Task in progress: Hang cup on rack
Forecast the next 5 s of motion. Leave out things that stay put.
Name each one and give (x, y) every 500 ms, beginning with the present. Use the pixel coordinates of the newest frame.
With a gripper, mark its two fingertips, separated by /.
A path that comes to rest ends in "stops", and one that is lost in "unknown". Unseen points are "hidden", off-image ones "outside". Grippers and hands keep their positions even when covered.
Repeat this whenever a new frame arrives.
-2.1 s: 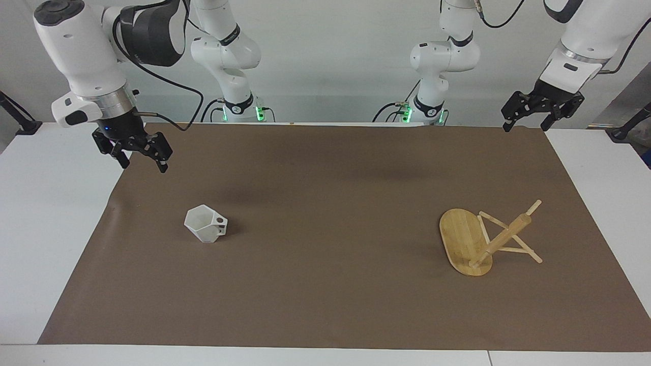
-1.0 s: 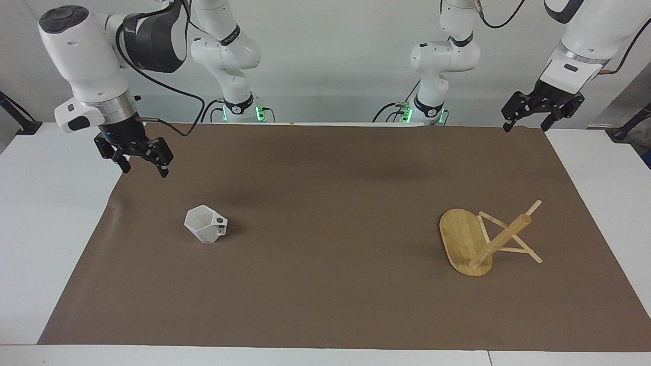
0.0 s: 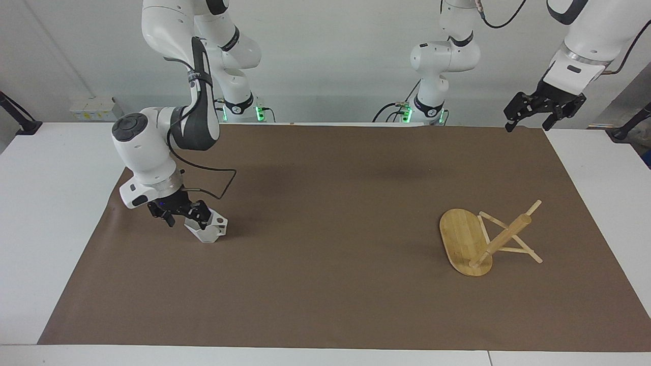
white hexagonal cup: (205, 224) (205, 224) (205, 224) (205, 224) (213, 228) (230, 229) (261, 214) (289, 183) (316, 165) (356, 145) (394, 127)
robot's left gripper: (511, 128)/(547, 126) (524, 125)/(558, 122) (525, 125)/(559, 122) (514, 126)/(549, 123) (501, 124)/(536, 125) (495, 125)/(530, 129) (470, 124)/(505, 139) (453, 120)/(481, 144) (440, 123)/(459, 149) (418, 125)/(430, 150) (417, 124)/(429, 150)
robot's right gripper: (174, 225)/(203, 228) (171, 221)/(200, 224) (175, 221)/(195, 223) (191, 224)/(197, 225) (196, 225)/(197, 225) (211, 227)/(212, 228) (249, 208)/(250, 208) (279, 181)/(280, 180) (314, 162)/(315, 162) (367, 142)/(368, 141) (379, 138)/(380, 136)

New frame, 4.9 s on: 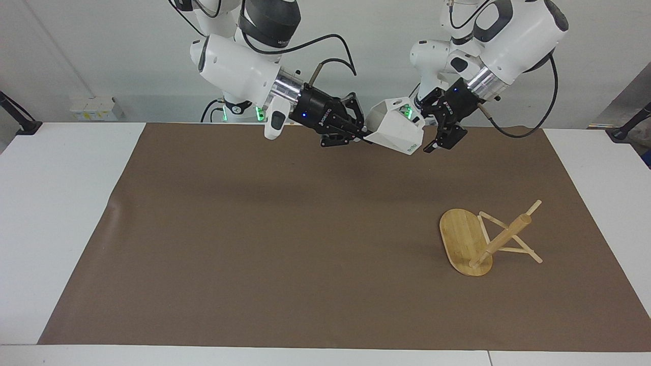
white hexagonal cup: (395, 127) (393, 129) (393, 129) (398, 129) (400, 129) (400, 130) (400, 130) (398, 131) (400, 135) (409, 149) (423, 176)
robot's left gripper: (415, 124)/(427, 150) (425, 124)/(440, 151) (421, 129)/(440, 155) (402, 125)/(418, 151) (397, 125)/(413, 152) (398, 128)/(414, 154) (397, 132)/(410, 153) (397, 132)/(410, 153) (401, 136)/(416, 156) (412, 147)/(431, 166) (415, 172)/(438, 187)
robot's right gripper: (379, 137)/(379, 136) (372, 142)/(373, 141) (375, 141)/(376, 139) (380, 140)/(381, 139) (379, 142)/(380, 141) (379, 143)/(380, 142) (378, 144)/(379, 143) (378, 145)/(379, 144) (374, 150)/(382, 142) (341, 171)/(367, 148) (250, 198)/(283, 187)

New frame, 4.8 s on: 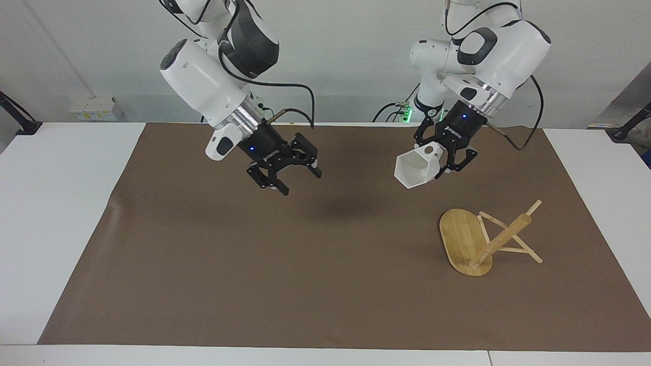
white hexagonal cup: (418, 166) (434, 200) (453, 213) (463, 222) (469, 226) (472, 227) (473, 227) (476, 228) (482, 230) (485, 237) (485, 238)
robot's left gripper: (415, 164)/(438, 181) (421, 189)/(443, 200) (435, 204)/(458, 213) (445, 210)/(468, 218) (450, 215)/(472, 222) (452, 216)/(473, 222) (453, 217)/(474, 222) (455, 218)/(474, 221) (462, 219)/(480, 221) (462, 218)/(483, 220) (465, 212)/(492, 215)
robot's right gripper: (278, 194)/(309, 180) (191, 196)/(227, 194) (142, 166)/(178, 170) (122, 137)/(153, 144) (125, 141)/(157, 147) (132, 138)/(166, 142) stops

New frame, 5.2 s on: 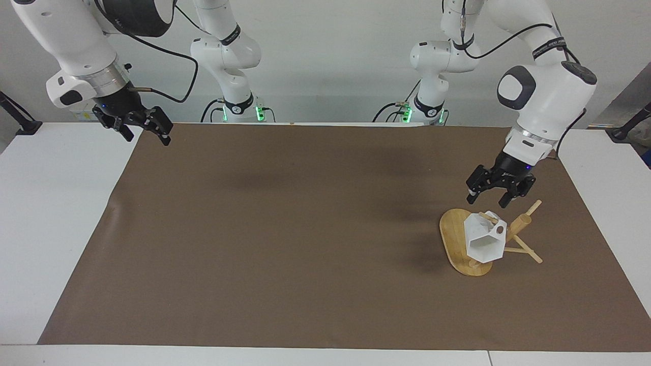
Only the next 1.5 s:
robot's left gripper: (472, 202)/(502, 205) (478, 169)/(512, 173) (492, 153)/(530, 156) (494, 154)/(532, 157)

